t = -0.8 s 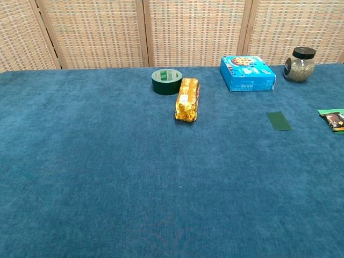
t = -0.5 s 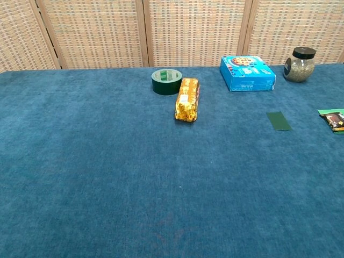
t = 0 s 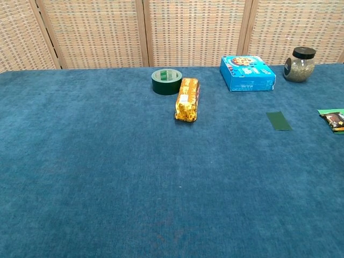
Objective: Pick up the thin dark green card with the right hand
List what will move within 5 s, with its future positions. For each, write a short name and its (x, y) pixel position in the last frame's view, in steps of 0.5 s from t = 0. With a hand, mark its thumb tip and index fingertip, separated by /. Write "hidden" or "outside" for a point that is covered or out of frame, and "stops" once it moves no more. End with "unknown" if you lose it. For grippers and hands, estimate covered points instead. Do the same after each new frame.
white and black robot hand: outside outside (280, 131)/(263, 101) (278, 132)/(263, 107) (281, 132)/(268, 108) (284, 126)/(273, 106) (286, 124)/(275, 106) (285, 122)/(274, 104) (280, 127)/(270, 109) (279, 131)/(270, 114) (281, 129)/(276, 119)

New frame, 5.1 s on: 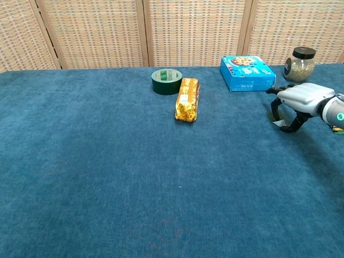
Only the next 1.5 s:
thin dark green card: (278, 119) (278, 119) (277, 99) (277, 87)
white and black robot hand: (281, 128)/(277, 120) (280, 128)/(281, 121) (281, 101)/(282, 94) (282, 85)/(283, 78)

